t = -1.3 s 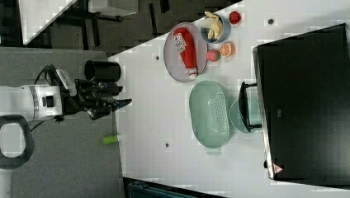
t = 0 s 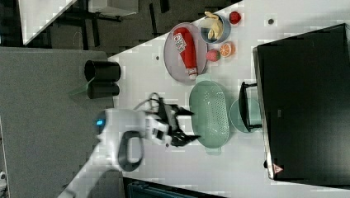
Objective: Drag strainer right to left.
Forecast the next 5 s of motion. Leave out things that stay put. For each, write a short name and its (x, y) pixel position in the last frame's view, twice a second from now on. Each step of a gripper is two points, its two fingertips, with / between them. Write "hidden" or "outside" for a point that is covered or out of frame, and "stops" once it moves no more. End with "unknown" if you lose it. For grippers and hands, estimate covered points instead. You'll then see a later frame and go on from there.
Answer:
green oval strainer: (209, 114) (209, 114) (207, 114) (200, 115) (194, 117) (183, 118) (171, 119) (159, 120) (153, 120) (148, 121) (144, 121)
black robot gripper: (194, 114)/(201, 136) (203, 103)/(209, 125) (202, 104)/(208, 124) (197, 105)/(201, 126) (191, 107)/(194, 127) (181, 108)/(183, 127) (169, 109)/(171, 127) (158, 109)/(159, 127) (153, 109)/(153, 127) (149, 110)/(149, 128) (144, 112)/(146, 129)

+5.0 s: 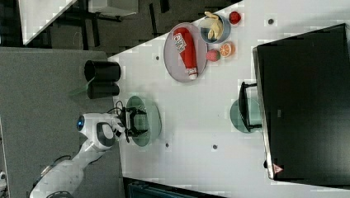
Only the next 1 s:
black robot gripper: (147, 113)/(148, 130) (112, 97)/(123, 118) (91, 88)/(108, 110)

